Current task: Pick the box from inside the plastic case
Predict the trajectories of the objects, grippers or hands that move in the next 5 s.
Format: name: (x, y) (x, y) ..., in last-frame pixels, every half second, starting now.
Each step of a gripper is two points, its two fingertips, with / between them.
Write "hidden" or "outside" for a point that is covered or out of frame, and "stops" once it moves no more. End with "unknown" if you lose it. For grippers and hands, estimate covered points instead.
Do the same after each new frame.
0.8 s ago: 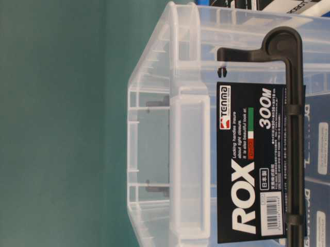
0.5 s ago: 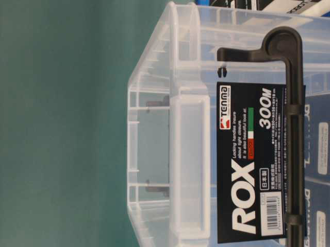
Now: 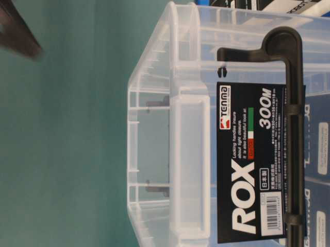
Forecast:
small black box with white label: hidden hidden hidden hidden hidden hidden hidden hidden (58, 106) (50, 23) hidden
black robot gripper: (42, 50)/(38, 57) (98, 135)/(94, 143) (166, 169)/(161, 167) (234, 204)/(228, 191) (269, 205)/(262, 192) (295, 198)/(286, 188) (285, 200)/(277, 190) (275, 201)/(268, 192) (101, 123)/(95, 126) outside outside

